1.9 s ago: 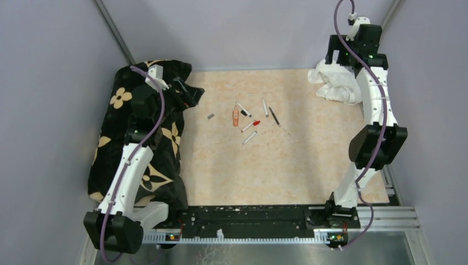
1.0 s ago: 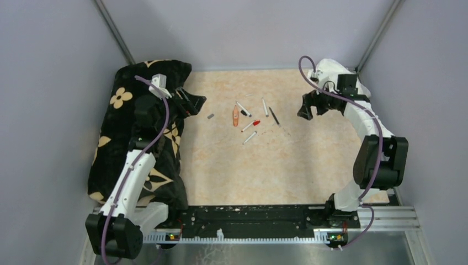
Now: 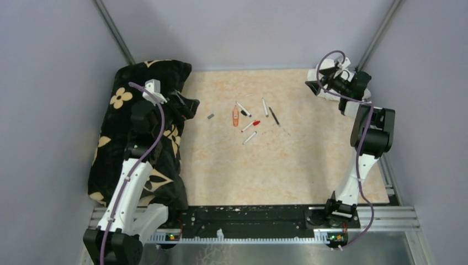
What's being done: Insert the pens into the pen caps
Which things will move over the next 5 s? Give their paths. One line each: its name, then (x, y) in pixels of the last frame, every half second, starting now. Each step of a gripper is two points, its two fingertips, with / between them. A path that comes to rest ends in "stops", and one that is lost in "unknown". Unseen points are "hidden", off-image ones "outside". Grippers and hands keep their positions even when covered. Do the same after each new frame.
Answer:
orange highlighter: (235, 116) (235, 116) (235, 116) (235, 116) (235, 116) (235, 116) (235, 116) (235, 116) (237, 115) (241, 114) (247, 112)
robot's left gripper: (180, 105)/(197, 101) (180, 106)/(197, 102) (180, 105)/(198, 102) (183, 103)/(200, 99) (213, 110)/(227, 109) (226, 105)/(238, 105) (228, 114)/(239, 115) (231, 115)/(238, 115) (229, 120)/(231, 120) (237, 112)/(240, 112) (247, 112)/(250, 113)
robot's right gripper: (305, 82)/(317, 72) (308, 93)/(318, 84) (313, 93)/(324, 86) (318, 68)/(332, 60) (309, 95)/(324, 88) (301, 108)/(314, 104) (300, 108)/(313, 104) (300, 108)/(313, 104) (296, 111)/(308, 105) (267, 122)/(274, 106) (255, 102)/(263, 99)

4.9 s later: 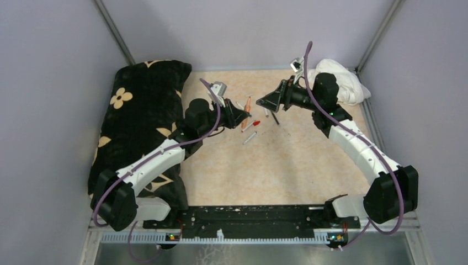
orange highlighter: (246, 113) (248, 111) (250, 110) (252, 117) (254, 125) (255, 128) (254, 129) (254, 123) (253, 114) (253, 111) (252, 110)
robot's left gripper: (245, 112)/(248, 113) (251, 110)/(254, 111) (250, 109)/(253, 111) (232, 110)/(249, 119) (241, 108)/(247, 116) (253, 114)/(254, 124) (256, 116)/(258, 123) (258, 118)/(258, 118) (253, 103)/(253, 103) (252, 99)/(252, 99) (251, 98)/(251, 98)
robot's right gripper: (257, 102)/(264, 98) (249, 106)/(255, 105) (251, 107)/(252, 107) (251, 108)/(251, 107) (255, 124)/(255, 122) (255, 126)/(255, 125) (255, 127)/(254, 126) (254, 128)/(254, 127) (253, 131)/(252, 121) (253, 125)/(252, 121) (252, 125)/(251, 123)

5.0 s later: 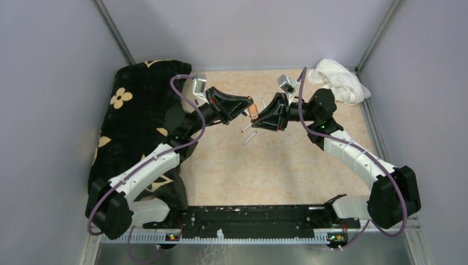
orange highlighter: (252, 110) (251, 111) (250, 112) (252, 119) (253, 119) (253, 119) (254, 119) (254, 118) (255, 119) (259, 120) (280, 122)
robot's left gripper: (251, 98)/(251, 98) (249, 98)/(249, 98) (248, 98)/(250, 101) (253, 108)/(256, 117) (241, 100)/(246, 110) (238, 101)/(244, 110) (247, 106)/(251, 114) (252, 111)/(252, 113) (257, 115)/(257, 115) (253, 112)/(260, 122) (232, 99)/(247, 111)
robot's right gripper: (252, 125)/(251, 123) (251, 127)/(251, 124) (251, 126)/(251, 126) (252, 127)/(252, 127) (254, 127)/(254, 126) (255, 128)/(255, 128) (255, 128)/(254, 128) (254, 127)/(254, 127) (254, 129)/(254, 128) (255, 129)/(254, 128) (270, 126)/(270, 125)

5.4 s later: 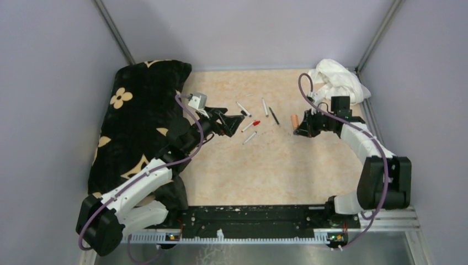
orange highlighter: (295, 123) (308, 131) stops
white pen with red tip: (247, 127) (247, 127) (247, 127) (247, 127) (247, 127) (247, 127) (247, 127) (247, 127) (247, 127) (249, 126) (259, 119)
robot's left gripper: (227, 109)/(243, 116) (222, 118)/(238, 121) (221, 119)/(238, 121) (221, 119)/(239, 120) (230, 120)/(246, 121) (239, 126)/(247, 128) (242, 126)/(247, 128) (243, 128)/(246, 129) (244, 129)/(244, 129) (241, 133)/(241, 133) (251, 126)/(251, 126)
robot's right gripper: (295, 132)/(295, 132) (309, 141)/(310, 141) (313, 136)/(317, 135) (310, 127)/(316, 127) (305, 123)/(310, 122) (304, 123)/(309, 122) (304, 123)/(309, 121) (304, 123)/(309, 121) (304, 123)/(308, 121) (303, 121)/(308, 120) (299, 110)/(303, 106)

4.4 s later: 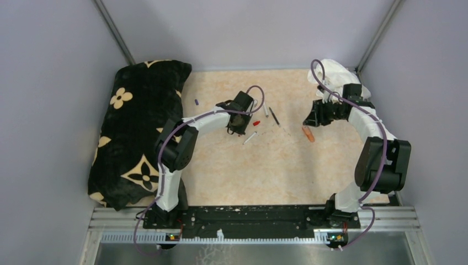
white pen with red tip: (247, 127) (257, 121) (267, 114) (270, 113) (271, 113) (270, 112) (269, 110) (265, 112) (259, 117) (244, 123) (230, 131)
robot's left gripper: (241, 132)/(241, 132) (247, 129)/(247, 129) (264, 119)/(264, 119) (269, 119)/(269, 119) (271, 118)/(271, 118) (268, 118)/(273, 122) (272, 114)/(275, 116) (274, 112)/(275, 113) (272, 115)/(272, 116) (247, 127)/(248, 127) (232, 136)/(232, 137)
robot's right gripper: (303, 123)/(308, 121) (302, 112)/(305, 109) (281, 102)/(284, 99) (273, 103)/(276, 101) (271, 106)/(271, 106) (269, 105)/(269, 105) (268, 103)/(268, 103) (266, 103)/(266, 103) (266, 102)/(266, 101) (272, 110)/(273, 94) (271, 123)/(266, 111)

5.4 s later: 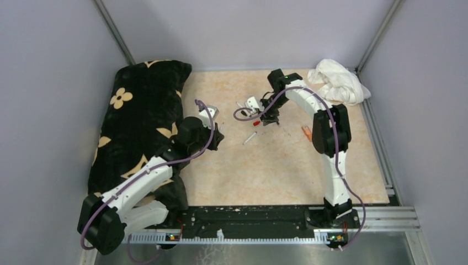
white pen with red tip: (219, 130) (216, 129) (214, 127) (212, 127) (214, 127) (221, 123) (225, 119) (237, 119) (255, 119) (261, 116) (265, 115)
red pen cap: (257, 123) (256, 123) (256, 123) (255, 123) (255, 122) (254, 110) (264, 96) (271, 90) (274, 86) (274, 88) (272, 92)
robot's left gripper: (221, 135)/(222, 135) (217, 134)/(217, 135) (216, 133)/(217, 133) (214, 132)/(215, 133) (217, 131)/(217, 131) (225, 128)/(226, 128) (231, 122)/(232, 122) (245, 121)/(245, 122) (264, 123)/(265, 123) (277, 119)/(277, 119) (278, 119)/(279, 119)
robot's right gripper: (263, 125)/(258, 117) (258, 126)/(255, 119) (256, 126)/(254, 122) (256, 127)/(255, 125) (255, 126)/(255, 126) (254, 112)/(254, 112) (264, 97)/(264, 97) (270, 91)/(270, 91) (273, 84)/(273, 84) (275, 88)/(275, 88) (271, 92)/(271, 92)

